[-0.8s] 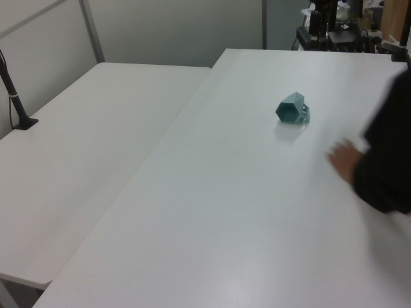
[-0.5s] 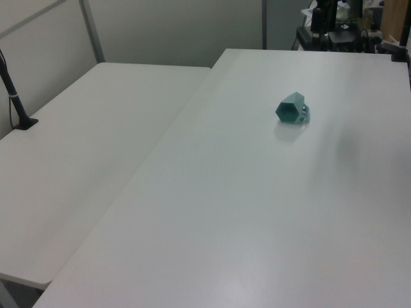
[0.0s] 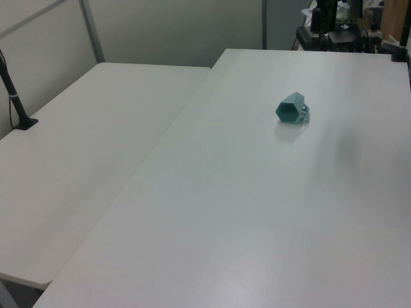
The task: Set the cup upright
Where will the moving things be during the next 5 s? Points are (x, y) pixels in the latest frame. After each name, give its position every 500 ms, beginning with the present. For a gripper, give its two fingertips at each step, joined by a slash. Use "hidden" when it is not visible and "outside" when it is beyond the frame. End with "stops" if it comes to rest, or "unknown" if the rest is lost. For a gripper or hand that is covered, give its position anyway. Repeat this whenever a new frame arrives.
teal faceted cup: (293, 108) (293, 108) (293, 108) (293, 108) (292, 109) (292, 109) (292, 109) (292, 108) (291, 102) (292, 93) (295, 95)
gripper: (323, 32)/(315, 43) (308, 46)/(300, 69) (292, 76)/(286, 104) (288, 92)/(283, 119) (290, 93)/(284, 119) (290, 92)/(285, 115) (287, 97)/(286, 103) (288, 97)/(287, 100) (289, 93)/(288, 96) (291, 77)/(291, 79) (299, 77)/(299, 78)

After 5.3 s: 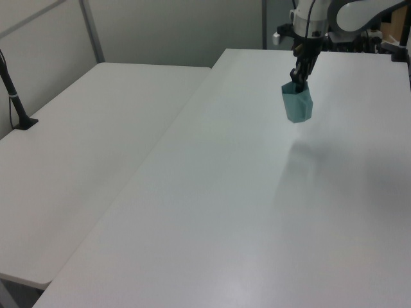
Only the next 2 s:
teal faceted cup: (297, 102) (293, 118) (292, 132) stops
gripper: (300, 89)/(299, 89) (300, 107)/(299, 107) (299, 120)/(298, 121) (300, 118)/(294, 121) (302, 89)/(285, 95)

